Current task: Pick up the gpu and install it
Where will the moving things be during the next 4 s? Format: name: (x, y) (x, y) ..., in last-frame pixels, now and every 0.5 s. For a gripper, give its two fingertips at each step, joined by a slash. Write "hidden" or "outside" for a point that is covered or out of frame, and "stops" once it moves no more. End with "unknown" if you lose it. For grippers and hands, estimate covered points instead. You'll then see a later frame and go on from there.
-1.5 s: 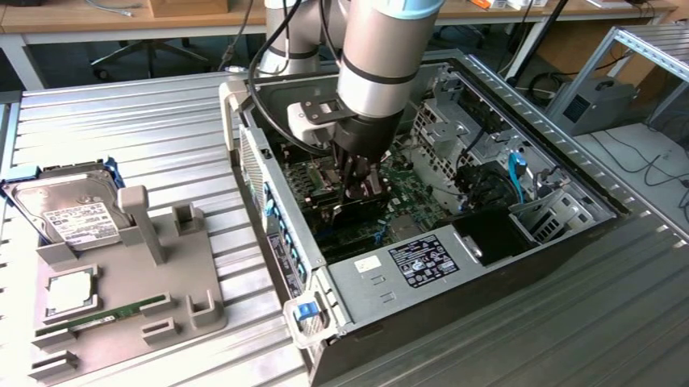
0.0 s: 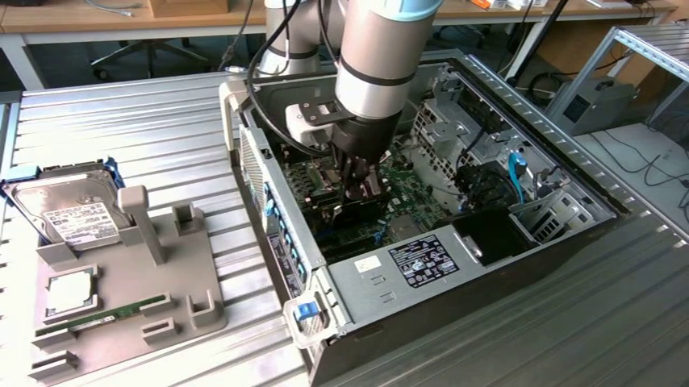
black robot gripper: (364, 207)/(358, 197) (362, 208)/(357, 197) (362, 209)/(356, 198) (362, 208)/(356, 197) (363, 204)/(356, 193) (364, 197)/(357, 186) (365, 189)/(358, 178) (367, 180)/(361, 170) (368, 175)/(362, 164)

